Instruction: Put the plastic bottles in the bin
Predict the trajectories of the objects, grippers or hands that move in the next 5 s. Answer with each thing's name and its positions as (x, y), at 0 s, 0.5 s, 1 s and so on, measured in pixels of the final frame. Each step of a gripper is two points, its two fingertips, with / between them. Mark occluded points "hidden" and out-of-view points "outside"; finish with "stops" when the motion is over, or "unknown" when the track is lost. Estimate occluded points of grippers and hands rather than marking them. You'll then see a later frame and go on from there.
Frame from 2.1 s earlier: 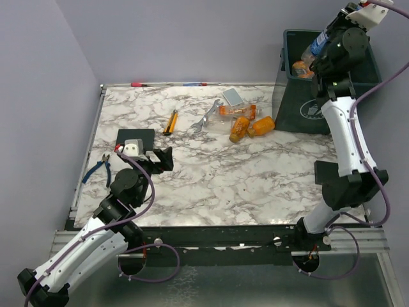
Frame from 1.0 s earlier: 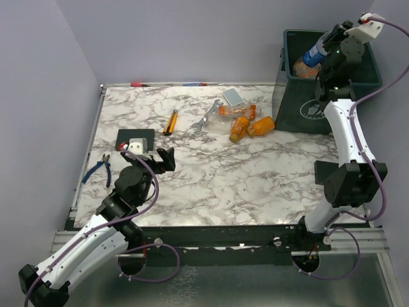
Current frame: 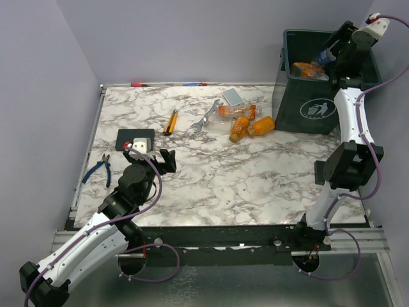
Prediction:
clear jar with silver lid: (218, 124) (218, 124) (218, 124) (218, 124) (218, 124) (218, 125) (219, 135) (204, 143) (203, 158) (199, 161) (196, 164)
robot's left gripper: (149, 150)/(173, 150) (149, 150)/(173, 150) (150, 150)/(174, 149) (176, 142)/(198, 143) (206, 118)/(226, 124) (199, 105)/(220, 107) (203, 122)/(222, 125) (196, 133)/(216, 134) (176, 176)/(193, 168) (180, 178)/(195, 170) (177, 170)/(193, 162)
robot's right gripper: (334, 33)/(350, 42) (338, 15)/(355, 27) (272, 38)/(287, 41) (252, 139)/(265, 142) (254, 167)/(265, 170) (256, 172)/(267, 175) (255, 173)/(266, 177) (244, 173)/(255, 177) (218, 150)/(231, 151) (199, 169)/(210, 169) (191, 179)/(202, 177)

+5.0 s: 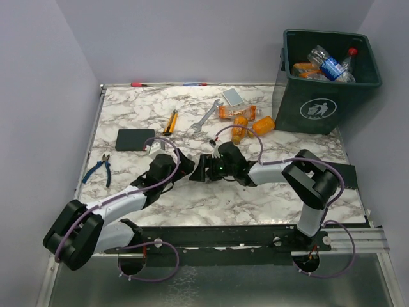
clear jar with silver lid: (196, 164) (205, 161) (212, 154) (216, 151) (216, 151) (211, 153) (209, 156) (208, 160) (209, 160) stops
robot's left gripper: (177, 170)/(193, 162) (175, 158)/(192, 152) (191, 137)/(202, 139) (216, 142)/(220, 157) (223, 148)/(226, 159) (219, 150)/(223, 162) (212, 154)/(220, 170) (212, 155)/(220, 171) (213, 157)/(221, 172) stops
robot's right gripper: (190, 179)/(201, 177) (198, 180)/(210, 179) (221, 164)/(226, 153) (218, 168)/(221, 155) (214, 173)/(217, 159) (219, 171)/(225, 152) (231, 144)/(246, 131) (206, 157)/(221, 146) (211, 151)/(215, 148) (203, 160)/(216, 152) (204, 158)/(216, 150)

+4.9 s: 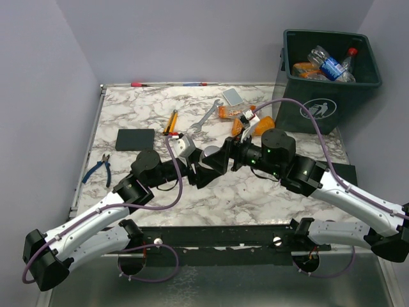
clear jar with silver lid: (210, 159) (215, 156) (249, 114) (308, 60) (306, 54) (303, 59) hidden (305, 63) stops
robot's left gripper: (215, 156)/(223, 171) (211, 151)/(222, 173) (193, 145)/(207, 166) (160, 146)/(183, 155) (153, 146)/(177, 152) (157, 146)/(180, 153) (160, 147)/(183, 155) (177, 146)/(200, 152) (215, 134)/(236, 140) (225, 128)/(244, 133) (228, 130)/(242, 134)
robot's right gripper: (204, 159)/(216, 151) (208, 156)/(220, 149) (243, 105)/(263, 100) (319, 32)/(339, 42) (296, 43)/(311, 51) (296, 53)/(312, 62) (310, 9)/(330, 25) (259, 93)/(277, 95) (256, 159)/(270, 163) (259, 168)/(273, 172) (261, 170)/(275, 174)

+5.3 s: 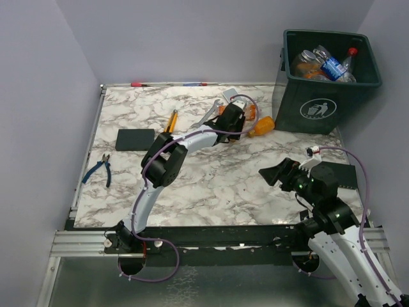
small orange juice bottle: (238, 129) (228, 143) (218, 157) (208, 171) (208, 173) (221, 162) (234, 152) (240, 151) (239, 159) (238, 166) (241, 162)
robot's left gripper: (230, 130)/(238, 133) (219, 132)/(227, 135) (204, 159)/(209, 169) (202, 168)/(202, 176) (205, 170)/(204, 177) (195, 154)/(203, 176) (208, 149)/(223, 161) (233, 149)/(237, 152) (232, 155)/(235, 157) (234, 162)/(237, 166) (227, 155)/(239, 170)
robot's right gripper: (260, 170)/(275, 174) (263, 158)/(278, 160) (244, 149)/(256, 147) (225, 166)/(233, 164) (210, 184)/(217, 177) (219, 173)/(225, 166) (231, 165)/(237, 157) (232, 164)/(237, 156) (238, 161)/(249, 148) (226, 155)/(240, 145) (234, 151)/(240, 147)

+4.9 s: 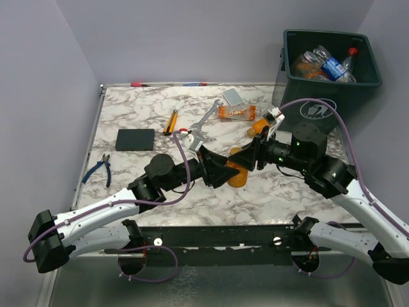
small orange juice bottle: (238, 168) (286, 87) (310, 67) (335, 47) (332, 48) (319, 58) stops
small orange juice bottle: (261, 127) (261, 127) (261, 127) (261, 127) (261, 127) (261, 127) (261, 127) (261, 127) (261, 127) (260, 127) (252, 130)
robot's left gripper: (232, 160)/(239, 169) (193, 147)/(209, 158) (180, 156)/(197, 164) (172, 157)/(190, 163) (169, 158)/(187, 163) (173, 158)/(193, 160) (190, 135)/(209, 128) (233, 132)/(252, 133) (242, 126)/(254, 140) (249, 128)/(255, 136) (247, 135)/(252, 140)
robot's right gripper: (231, 155)/(236, 150) (290, 68)/(303, 70) (371, 29)/(378, 39) (372, 20)/(379, 29) (347, 26)/(360, 38) outside/(370, 12) (275, 95)/(287, 99) (280, 148)/(291, 150) (281, 162)/(293, 165) (285, 169)/(297, 172) (287, 167)/(300, 171)

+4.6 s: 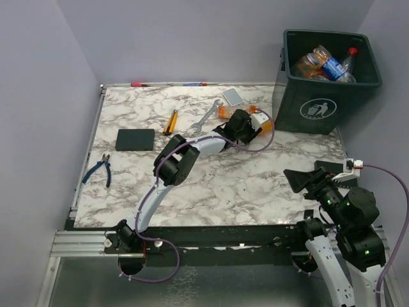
small orange juice bottle: (260, 127) (250, 131) (239, 141) (229, 145) (226, 143) (239, 125) (275, 83) (351, 24) (345, 43) (342, 50) (340, 53)
robot's left gripper: (249, 130)/(254, 136) (245, 138)/(250, 143) (231, 151)/(237, 156) (225, 158)/(230, 161) (223, 154)/(228, 157) (220, 156)/(225, 159) (204, 150)/(217, 160) (177, 149)/(196, 152) (176, 157)/(195, 156) (182, 156)/(203, 154) (189, 132)/(207, 122)
robot's right gripper: (286, 169)/(298, 173) (288, 164)/(300, 169) (263, 154)/(273, 156) (251, 152)/(259, 151) (224, 149)/(235, 147) (213, 141)/(218, 140) (223, 128)/(231, 124) (340, 12)/(357, 23) (348, 26)/(363, 38) outside/(370, 12) (290, 67)/(308, 74)

